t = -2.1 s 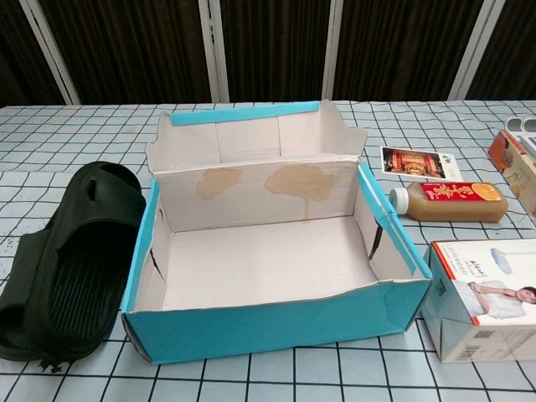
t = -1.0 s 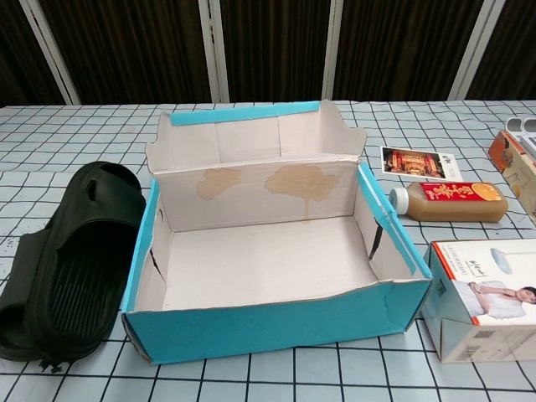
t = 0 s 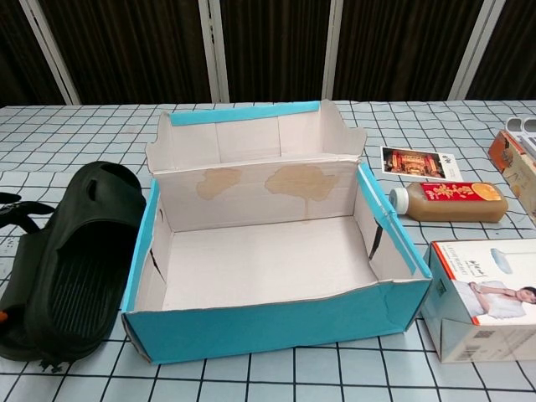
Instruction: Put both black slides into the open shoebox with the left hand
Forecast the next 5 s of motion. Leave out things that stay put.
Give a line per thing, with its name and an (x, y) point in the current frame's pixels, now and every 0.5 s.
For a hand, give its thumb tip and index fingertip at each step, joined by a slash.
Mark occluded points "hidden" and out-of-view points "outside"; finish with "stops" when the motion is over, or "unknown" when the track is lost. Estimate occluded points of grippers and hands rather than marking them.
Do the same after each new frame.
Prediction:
black slide sandal: (41, 270) (55, 270) (57, 266) (58, 269) (57, 269) (42, 257) (14, 200) (27, 63) (138, 102) (223, 118) (230, 140)
black slide sandal with frayed heel: (86, 260) (96, 258) (102, 258) stops
turquoise shoebox: (270, 239) (271, 239) (282, 238) stops
left robot hand: (8, 317)/(55, 210) (25, 314)/(69, 217) (28, 311)/(61, 209) (31, 314)/(61, 209) (35, 317)/(67, 214) (33, 312)/(64, 222) outside outside (66, 139)/(144, 115) (168, 146)/(245, 152) (187, 162)/(254, 170)

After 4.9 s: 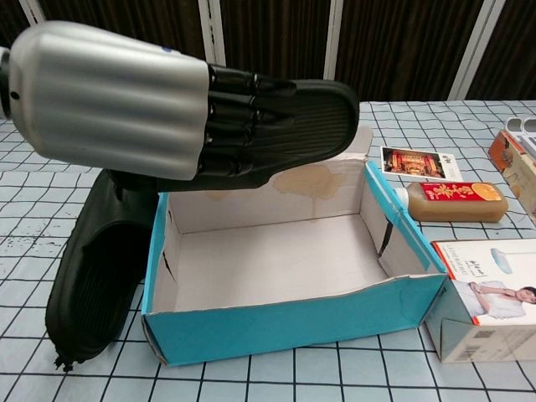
black slide sandal: (228, 137) (237, 152) (250, 153) (268, 159) (265, 164) (257, 167) (255, 175) (251, 183) (247, 193) (244, 203) (244, 209)
black slide sandal with frayed heel: (102, 258) (102, 258) (102, 258) (102, 258) (102, 258) (101, 260) (94, 263) (80, 269) (68, 276) (63, 279) (63, 279)
turquoise shoebox: (282, 238) (282, 238) (282, 238) (282, 238) (281, 238) (275, 236) (273, 236) (266, 238) (264, 239) stops
left robot hand: (184, 159)/(252, 167) (197, 172)/(260, 183) (215, 173)/(279, 181) (233, 180)/(294, 188) (229, 186)/(291, 196) (217, 194)/(280, 207) (214, 203)/(278, 214) (208, 213)/(272, 223) (207, 220)/(271, 228) (205, 229)/(269, 237) (207, 234)/(271, 243)

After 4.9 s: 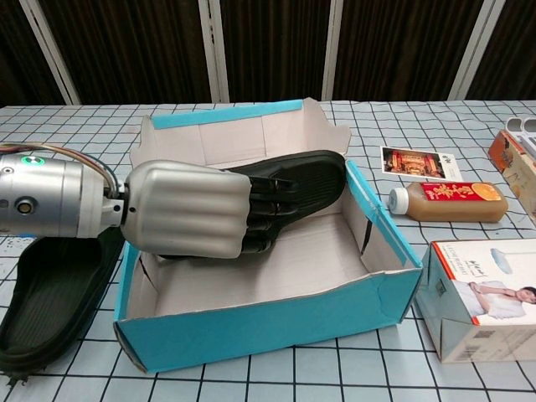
left robot hand: (208, 234)/(271, 245) (204, 234)/(273, 238) (202, 235)/(274, 237) (188, 242)/(281, 227) (189, 234)/(289, 212) (199, 216)/(304, 164) (152, 188)/(233, 86) (37, 216)/(96, 111) (42, 259)/(93, 174) (92, 260)/(131, 184) (113, 238)/(139, 173)

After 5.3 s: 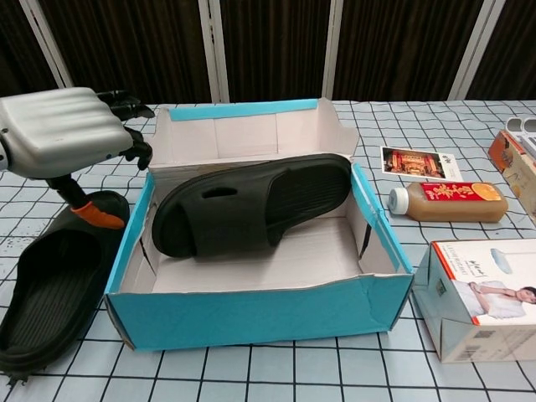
left robot hand: (125, 224)/(144, 166) (128, 218)/(169, 144) (75, 229)/(120, 148) (61, 233)/(90, 159) (72, 225)/(84, 165) (66, 218)/(76, 164) (64, 227)/(81, 164) (47, 233)/(90, 164) (39, 229)/(99, 153) (45, 236)/(103, 153) (51, 250)/(104, 164)

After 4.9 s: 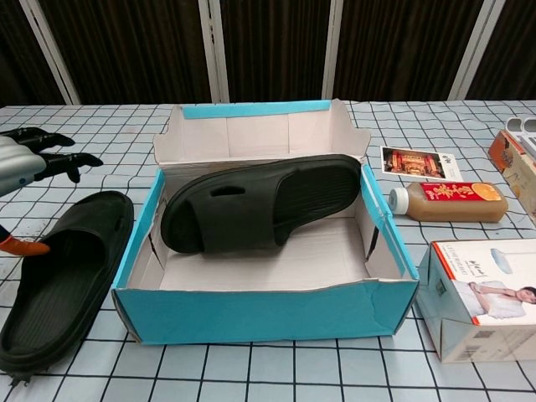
black slide sandal with frayed heel: (67, 279) (67, 279) (67, 279) (67, 279) (66, 279) (49, 272) (17, 219) (31, 101) (106, 60) (183, 134) (187, 196)
left robot hand: (50, 249)/(103, 163) (56, 253)/(106, 169) (75, 254)/(117, 172) (78, 258)/(118, 178) (79, 258)/(120, 183) (66, 242)/(113, 184) (22, 200)/(84, 142) (0, 126)/(59, 70) outside (265, 161)/(389, 185) (259, 225)/(367, 246)

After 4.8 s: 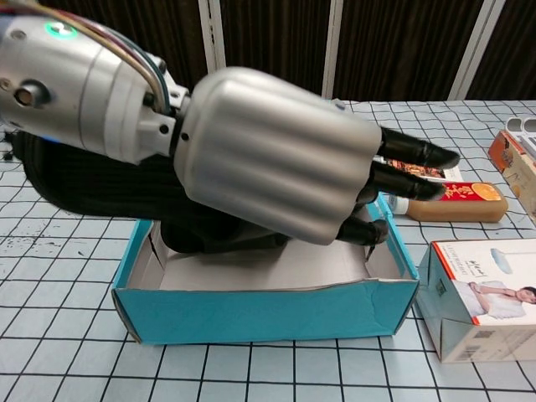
black slide sandal: (257, 204) (257, 204) (257, 204) (257, 204) (258, 206) (256, 208) (255, 210) (254, 211) (261, 212) (268, 211) (268, 211)
black slide sandal with frayed heel: (194, 184) (176, 214) (203, 218) (224, 220) (235, 223) (240, 235) (241, 241) (233, 249) (239, 263) (255, 261) (255, 261)
turquoise shoebox: (265, 231) (265, 231) (265, 231) (265, 231) (264, 233) (261, 236) (259, 238) (258, 238) (270, 239) (281, 238) (281, 238)
left robot hand: (272, 214)/(384, 234) (239, 243)/(342, 264) (260, 247)/(363, 267) (276, 249)/(376, 268) (283, 252)/(376, 270) (281, 266)/(374, 286) (281, 275)/(379, 296) (278, 281)/(388, 289) (286, 287)/(402, 271) (290, 280)/(407, 264) (280, 280)/(402, 260)

